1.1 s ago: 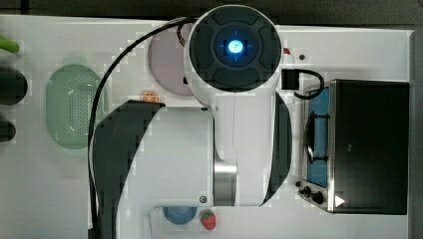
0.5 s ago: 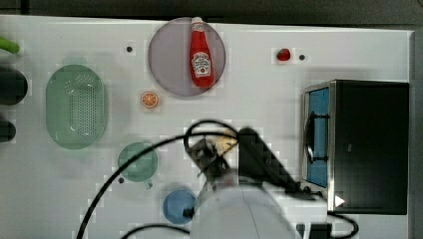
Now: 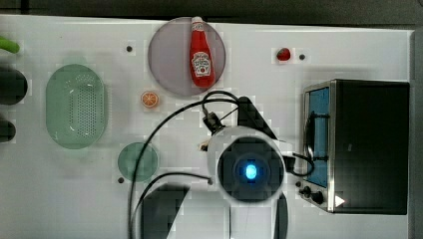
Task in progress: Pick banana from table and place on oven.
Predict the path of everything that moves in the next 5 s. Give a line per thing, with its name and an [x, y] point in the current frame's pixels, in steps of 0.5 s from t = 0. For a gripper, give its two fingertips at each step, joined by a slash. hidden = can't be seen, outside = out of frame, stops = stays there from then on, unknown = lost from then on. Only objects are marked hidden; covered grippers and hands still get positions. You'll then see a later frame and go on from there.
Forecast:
peeled yellow banana: [221, 142] [221, 142] [221, 142] hidden [229, 142] hidden [281, 107] [339, 118] hidden [369, 138] hidden
gripper: [238, 160]/[216, 128] [232, 163]/[215, 138] [229, 151]/[214, 129] [223, 156]/[215, 145] [227, 146]/[222, 138] [225, 145]/[217, 134] [255, 121]/[248, 107] [341, 137]/[334, 123] [382, 164]/[373, 153] [392, 164]/[374, 148] [397, 158]/[366, 133]

